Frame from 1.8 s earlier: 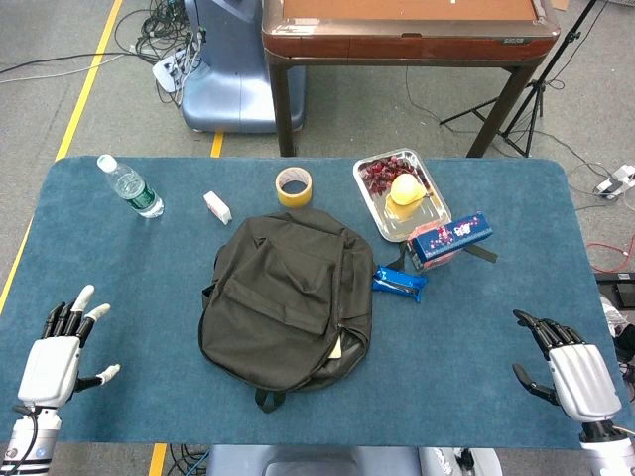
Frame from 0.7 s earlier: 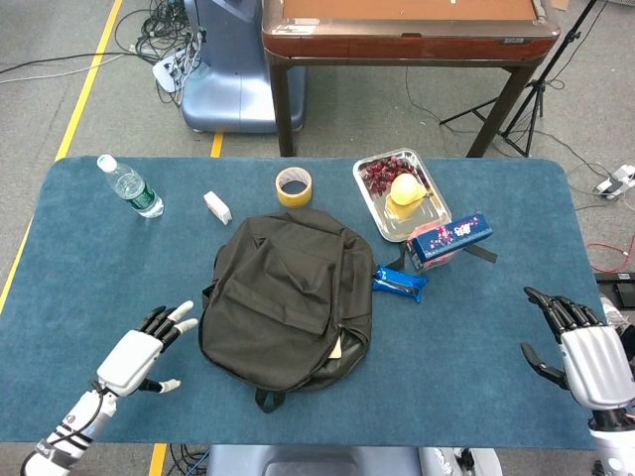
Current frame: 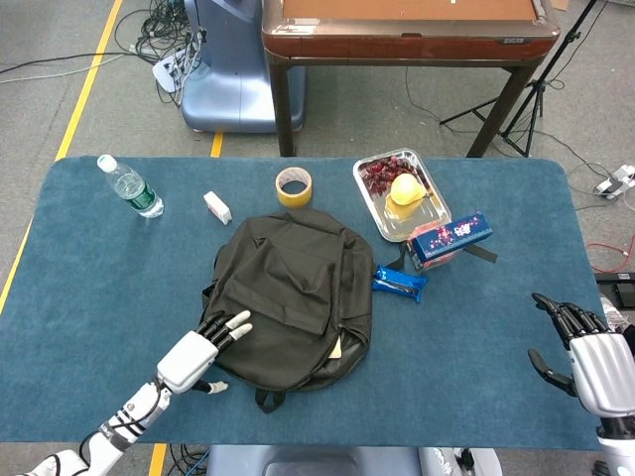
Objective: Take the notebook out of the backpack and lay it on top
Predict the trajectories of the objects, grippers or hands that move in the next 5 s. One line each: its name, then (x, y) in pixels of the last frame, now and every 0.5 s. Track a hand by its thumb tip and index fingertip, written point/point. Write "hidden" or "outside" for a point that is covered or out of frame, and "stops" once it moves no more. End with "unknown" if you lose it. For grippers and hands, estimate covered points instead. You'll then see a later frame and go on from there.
left robot hand: (227, 386)/(251, 326) (239, 364)/(260, 304) (246, 353)/(265, 293) (244, 353)/(262, 301) (242, 345)/(257, 305) (241, 326)/(255, 292) (245, 308)/(258, 274) (252, 300)/(263, 267) (255, 295)/(266, 261) stops
right robot hand: (530, 351)/(533, 295) (534, 353)/(537, 296) (536, 355)/(540, 298) (537, 356)/(542, 300) (538, 356)/(542, 300) (510, 366)/(505, 312) (436, 391)/(414, 344) (373, 400)/(342, 360) (348, 381)/(319, 344) (332, 364)/(306, 329) (323, 358)/(294, 324)

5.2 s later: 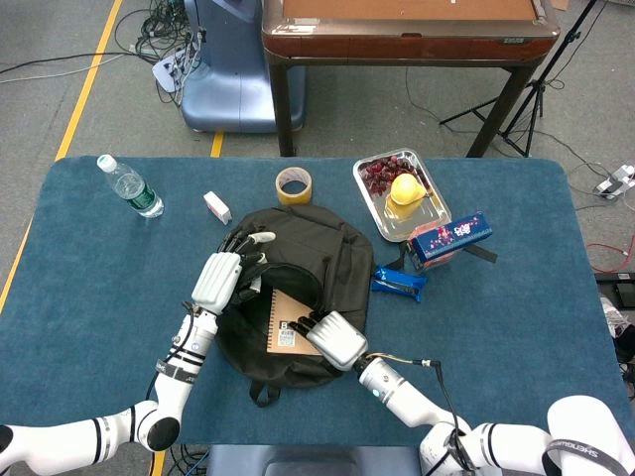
brown spiral notebook: (305, 312) (303, 312) (303, 312) (302, 307) (300, 299) (299, 295) (299, 295) (296, 304) (294, 320) (319, 315) (365, 274)
left robot hand: (254, 292)/(265, 258) (255, 290)/(266, 257) (255, 292)/(266, 257) (254, 292)/(264, 257) (253, 291)/(262, 256) (252, 290)/(261, 255) (251, 289)/(260, 253) (248, 286)/(257, 250) (244, 283)/(252, 249) (234, 286)/(244, 253) (226, 297)/(239, 267)
right robot hand: (319, 358)/(289, 324) (313, 361)/(280, 335) (309, 351)/(280, 323) (307, 345)/(280, 320) (302, 335)/(277, 315) (302, 327)/(280, 310) (303, 324)/(284, 309) (303, 328)/(285, 313) (310, 334)/(295, 320) (341, 322)/(332, 306) (386, 273)/(380, 254)

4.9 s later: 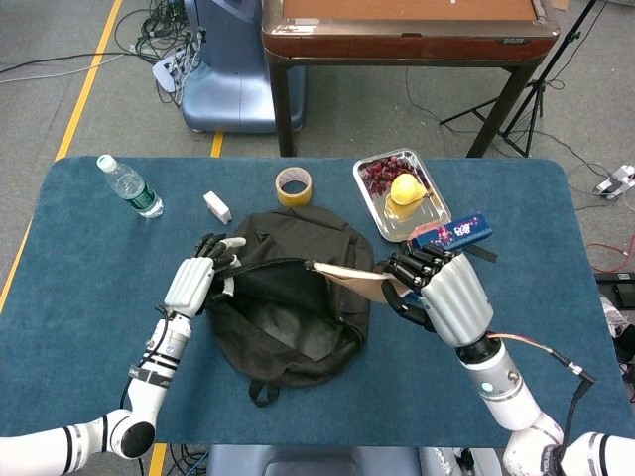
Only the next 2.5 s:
brown spiral notebook: (363, 284) (373, 234) (351, 238) (336, 259) (332, 291) (335, 310)
left robot hand: (227, 296)/(238, 264) (223, 304)/(241, 278) (224, 307)/(230, 250) (219, 307)/(215, 238) (201, 304)/(189, 235) (183, 301)/(167, 233)
right robot hand: (385, 284)/(379, 266) (391, 228)/(385, 209) (365, 234)/(357, 214) (348, 262)/(330, 226) (359, 289)/(334, 238) (385, 291)/(365, 241)

